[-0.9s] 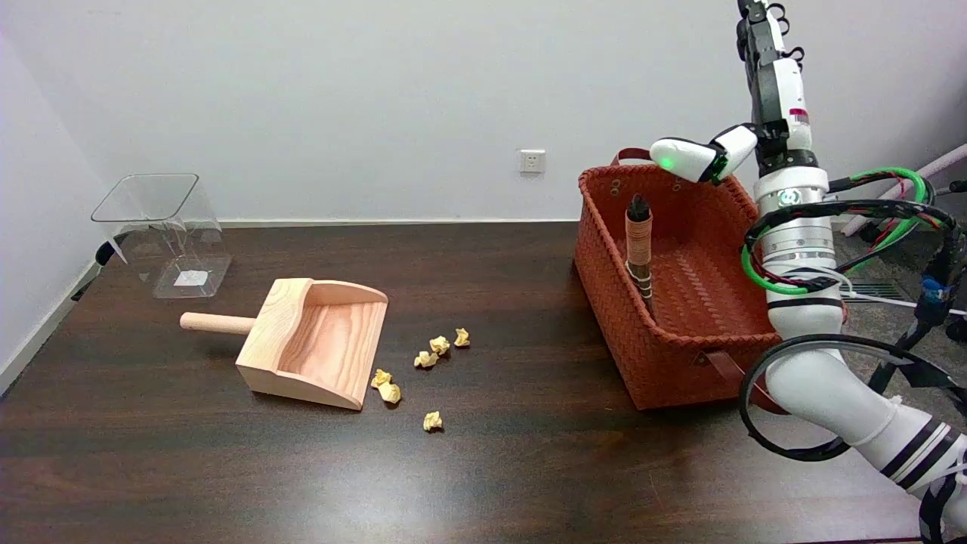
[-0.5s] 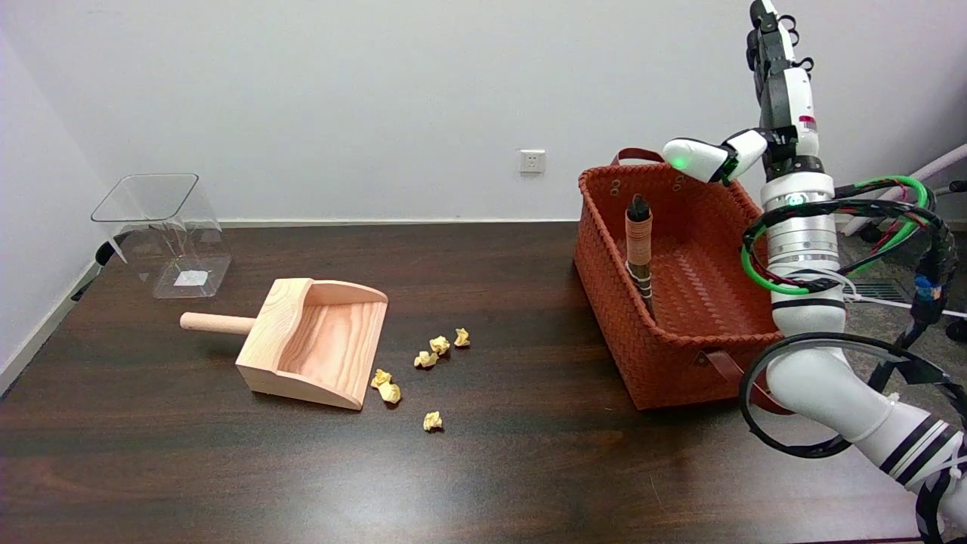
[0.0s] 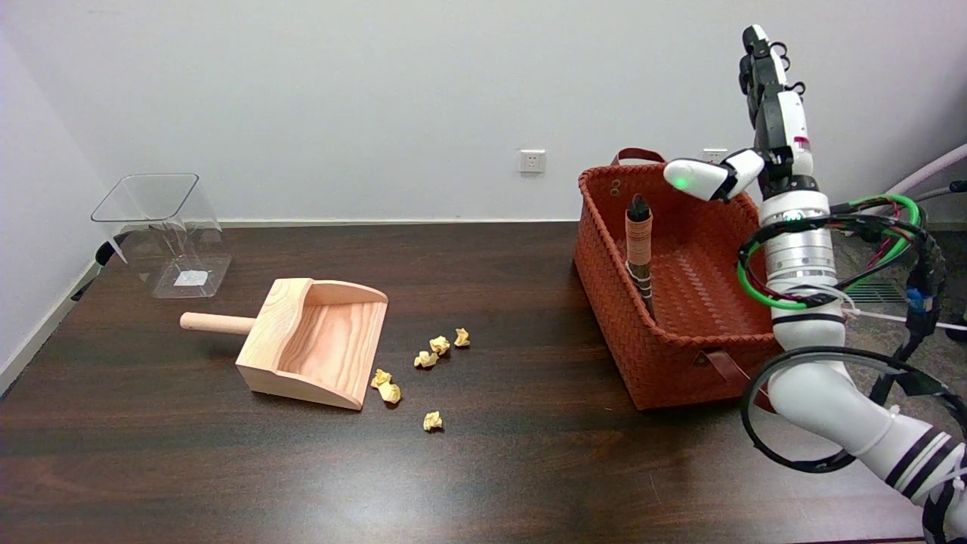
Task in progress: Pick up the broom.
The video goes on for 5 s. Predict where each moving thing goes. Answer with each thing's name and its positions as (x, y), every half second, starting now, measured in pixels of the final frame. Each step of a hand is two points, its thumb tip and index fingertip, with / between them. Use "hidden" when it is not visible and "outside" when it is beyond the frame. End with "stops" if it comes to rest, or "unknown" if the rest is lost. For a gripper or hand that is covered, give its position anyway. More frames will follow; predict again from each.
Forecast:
white five-fingered robot hand: (668, 171)/(751, 29) (674, 222)/(746, 74) (653, 246)/(715, 99) (632, 270)/(684, 124) (612, 288)/(655, 146) (598, 284)/(634, 156) (586, 281)/(607, 174) (578, 262)/(604, 212) (576, 244)/(613, 236) (583, 231)/(618, 237) (592, 209)/(625, 218)

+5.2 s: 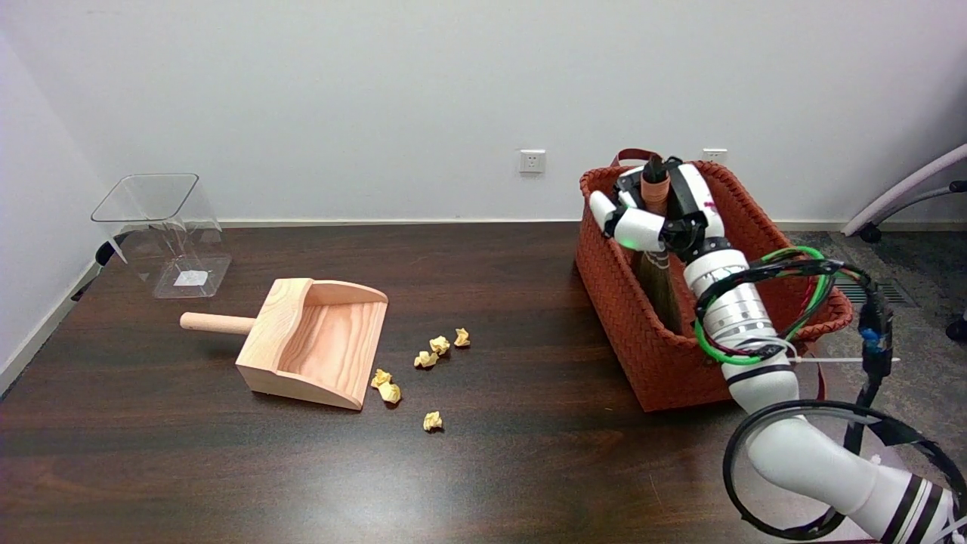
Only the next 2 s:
small brown hand broom: (659, 252) (663, 210) (645, 138) (603, 99) (565, 113)
white five-fingered robot hand: (595, 196)/(629, 204) (606, 145)/(632, 156) (576, 72)/(605, 87) (524, 31)/(558, 46) (486, 51)/(521, 66)

